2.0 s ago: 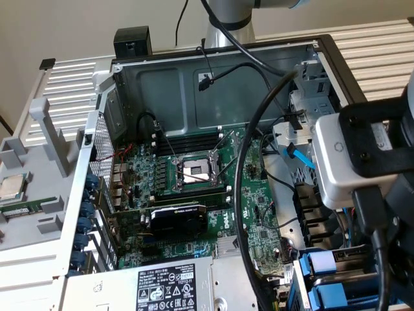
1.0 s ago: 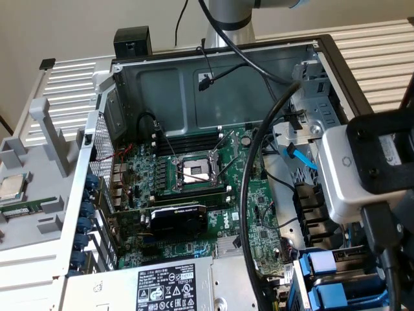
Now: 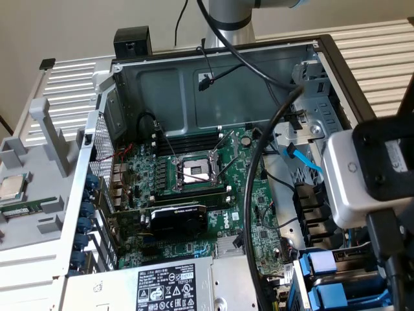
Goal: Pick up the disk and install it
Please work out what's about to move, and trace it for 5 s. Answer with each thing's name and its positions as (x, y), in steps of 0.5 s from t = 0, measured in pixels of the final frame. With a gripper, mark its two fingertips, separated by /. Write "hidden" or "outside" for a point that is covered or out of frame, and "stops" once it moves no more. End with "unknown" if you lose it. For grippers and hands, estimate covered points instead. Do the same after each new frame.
black robot gripper: (375, 276)/(382, 275) (375, 277)/(383, 276) (376, 278)/(384, 276) (378, 278)/(385, 277) (383, 280)/(391, 279) (385, 279)/(393, 278) (385, 277)/(393, 276) (384, 278)/(392, 277) (383, 279)/(391, 277) (382, 281)/(389, 280) (382, 282)/(389, 280)

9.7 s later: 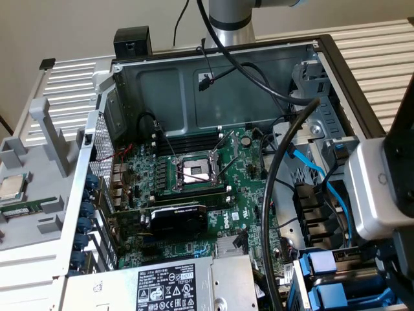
black robot gripper: (387, 284)/(395, 283) (387, 284)/(395, 283) (388, 281)/(396, 280) (390, 275)/(398, 274) (389, 266)/(397, 265) (387, 261)/(394, 259) (384, 258)/(392, 257) (382, 258)/(389, 257) (379, 258)/(387, 257) (376, 258)/(384, 257) (374, 258)/(382, 257)

